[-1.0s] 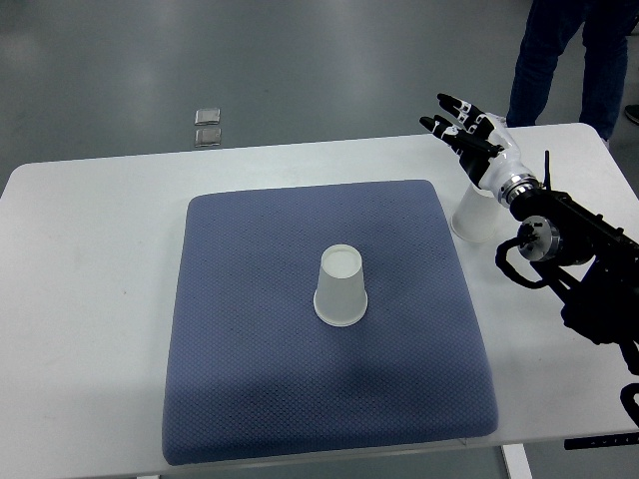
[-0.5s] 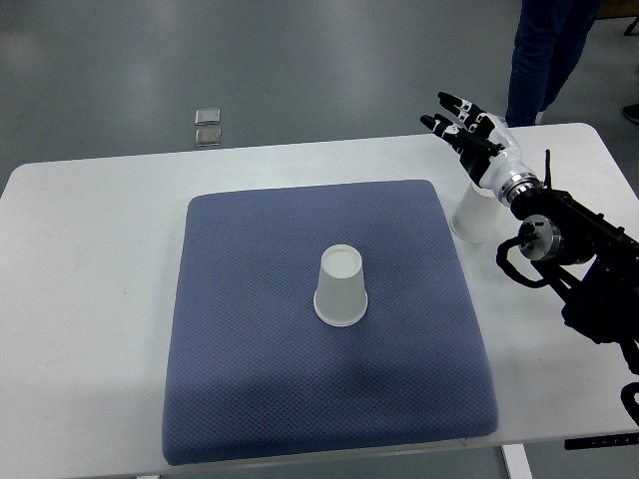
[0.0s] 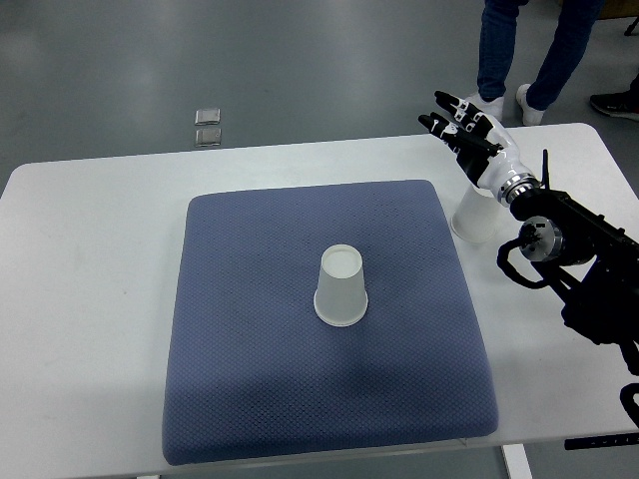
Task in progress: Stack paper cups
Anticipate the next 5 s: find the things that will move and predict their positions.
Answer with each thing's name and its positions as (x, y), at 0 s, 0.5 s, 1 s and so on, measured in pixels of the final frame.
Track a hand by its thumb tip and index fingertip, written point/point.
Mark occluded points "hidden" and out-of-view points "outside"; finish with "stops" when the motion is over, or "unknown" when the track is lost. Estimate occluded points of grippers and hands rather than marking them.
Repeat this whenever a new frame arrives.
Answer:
white paper cup: (478, 208) (478, 208) (478, 208) (478, 208) (478, 208) (478, 208) (479, 207) (480, 207) (481, 207) (467, 180) (417, 157)
five-fingered robot hand: (419, 119)/(436, 94) (427, 112)/(444, 87) (437, 101)/(454, 76) (430, 144)/(430, 93) (444, 199)/(421, 158) (474, 207)/(445, 171) (485, 209)/(456, 175) (496, 211)/(466, 180) (497, 210)/(469, 182) (483, 184)/(455, 156) (437, 159)/(404, 129)

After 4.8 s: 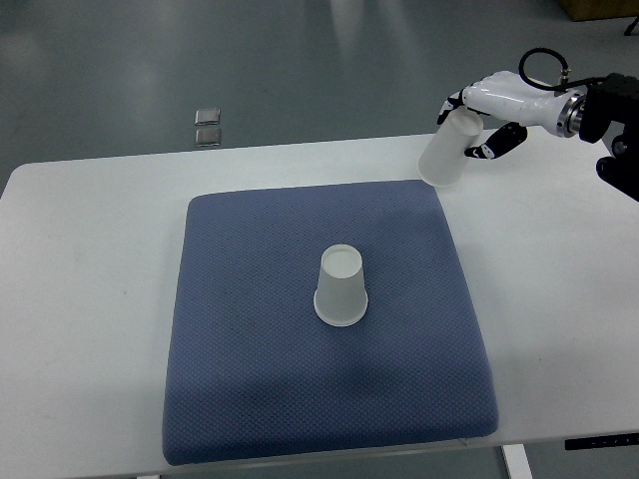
white paper cup: (449, 149) (370, 168) (350, 197) (335, 222) (344, 231) (350, 242) (347, 261) (340, 282) stops
five-fingered robot hand: (466, 153)/(438, 123) (396, 169)/(355, 139) (376, 195)/(331, 168) (361, 218)/(314, 195) (368, 228)/(321, 208) (374, 238)/(327, 221) (381, 248)/(329, 236) (377, 230)/(328, 203) (381, 167)/(357, 121) (411, 139)/(418, 98) (407, 141)/(423, 111)

